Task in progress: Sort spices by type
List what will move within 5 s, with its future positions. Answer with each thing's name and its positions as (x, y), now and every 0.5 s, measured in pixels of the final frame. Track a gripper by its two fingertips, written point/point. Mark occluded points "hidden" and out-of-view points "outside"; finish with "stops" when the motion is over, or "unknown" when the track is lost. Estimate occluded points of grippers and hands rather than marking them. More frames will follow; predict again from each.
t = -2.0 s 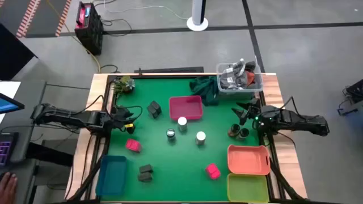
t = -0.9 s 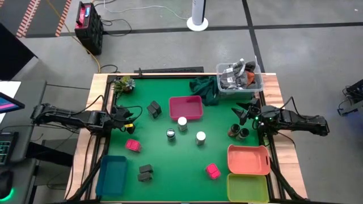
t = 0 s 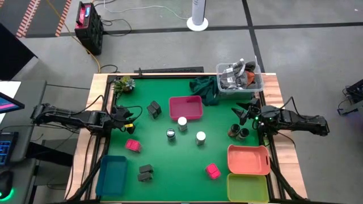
robot's left gripper: (134, 114)/(137, 117) (139, 106)/(141, 107) (137, 103)/(139, 103) (138, 104)/(139, 102) (139, 94)/(141, 95) (133, 95)/(136, 96) (134, 98)/(138, 101) (140, 105)/(145, 109) (141, 98)/(146, 103) (142, 93)/(147, 99) (140, 94)/(146, 99)
robot's right gripper: (231, 108)/(236, 103) (231, 108)/(236, 103) (231, 108)/(236, 103) (232, 104)/(235, 102) (231, 106)/(233, 101) (224, 107)/(228, 100) (218, 113)/(223, 105) (216, 113)/(221, 105) (228, 126)/(234, 115) (234, 134)/(239, 121) (233, 136)/(237, 125)

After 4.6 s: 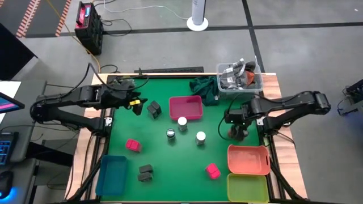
black-lidded jar of reddish spice: (234, 130) (232, 129) (231, 128) (218, 120) (201, 111) (194, 110) (193, 110) (194, 109) stops
robot's left gripper: (142, 93)/(147, 99) (140, 93)/(146, 99) (138, 92)/(144, 97) (135, 90)/(141, 94) stops
robot's right gripper: (234, 135)/(238, 122) (233, 136)/(237, 125) (231, 133)/(234, 125) (217, 119)/(219, 111) (195, 108)/(197, 100) (193, 111)/(195, 103) (193, 110)/(194, 103) (196, 112)/(199, 101) (200, 105)/(204, 93) (224, 128)/(231, 116) (241, 135)/(250, 126)

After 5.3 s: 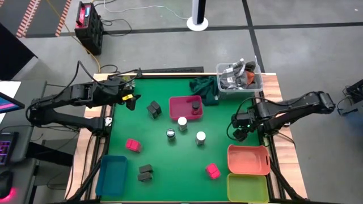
black-lidded jar of greenish spice: (242, 134) (241, 135) (226, 124) (191, 109) (184, 106) stops
robot's left gripper: (134, 91)/(141, 95) (134, 90)/(140, 94) (136, 93)/(141, 98) (147, 111)/(150, 118) (143, 110)/(147, 115) (142, 111)/(147, 116) (144, 114)/(148, 119) (134, 136)/(134, 144) (131, 139)/(130, 150) stops
robot's right gripper: (239, 137)/(248, 128) (240, 138)/(246, 133) (224, 125)/(229, 120) (190, 112)/(194, 105) (185, 106)/(188, 99) (185, 108)/(187, 100) (186, 106)/(189, 97) (187, 99)/(190, 90) (185, 106)/(189, 96) (188, 107)/(192, 97) (190, 108)/(194, 98)

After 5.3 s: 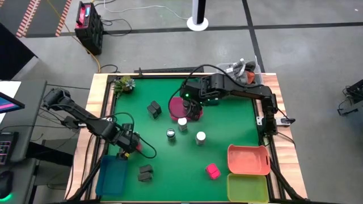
pink-lidded spice box: (134, 146) (138, 138) (152, 124) (164, 112) (166, 108) (164, 111) (145, 122) (127, 132) (117, 148) (116, 163) hidden
robot's left gripper: (133, 141)/(132, 149) (136, 134)/(136, 141) (150, 122)/(151, 129) (160, 109)/(161, 116) (162, 105)/(163, 112) (162, 106)/(163, 113) (159, 99)/(160, 106) (122, 126)/(122, 133) (113, 147)/(113, 155) (112, 158)/(110, 167) (112, 161)/(111, 170)
robot's right gripper: (190, 109)/(194, 98) (184, 107)/(187, 97) (183, 118)/(185, 108) (190, 112)/(194, 100) (178, 113)/(181, 102) (175, 110)/(179, 100) (176, 110)/(179, 99) (197, 105)/(200, 94) (196, 96)/(202, 86) stops

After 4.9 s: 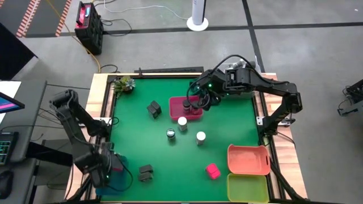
robot's left gripper: (112, 160)/(111, 169) (113, 162)/(112, 173) (108, 162)/(106, 174) (121, 141)/(124, 151) (141, 126)/(145, 135) (158, 111)/(163, 119) (160, 109)/(167, 116) (159, 109)/(165, 116) (156, 110)/(161, 118) (154, 107)/(161, 114) (151, 102)/(157, 109)
robot's right gripper: (198, 96)/(203, 86) (197, 98)/(202, 88) (198, 99)/(203, 89) (199, 115)/(204, 105) (207, 148)/(214, 140) (215, 168)/(222, 159) (218, 176)/(224, 166) (214, 170)/(221, 161) (210, 173)/(219, 161) (210, 177)/(220, 165) (209, 179)/(219, 167)

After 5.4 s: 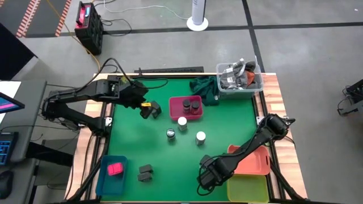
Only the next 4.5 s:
pink-lidded spice box: hidden hidden (189, 144) (184, 142) (180, 141) (180, 141) (179, 141) (170, 140) (156, 139) (142, 137)
robot's left gripper: (147, 100)/(153, 107) (162, 111)/(163, 122) (174, 131)/(174, 143) (180, 132)/(180, 143) (181, 132)/(181, 144) (179, 132)/(178, 144) (179, 135)/(178, 143) (179, 135)/(178, 144) (170, 133)/(169, 141) (145, 126)/(145, 134)
robot's right gripper: (211, 178)/(219, 169) (211, 174)/(216, 165) (195, 152)/(199, 143) (188, 149)/(191, 140) (184, 148)/(187, 138) (183, 147)/(185, 137) (181, 147)/(183, 136) (180, 146)/(182, 135) (183, 146)/(185, 130) (200, 147)/(202, 132)

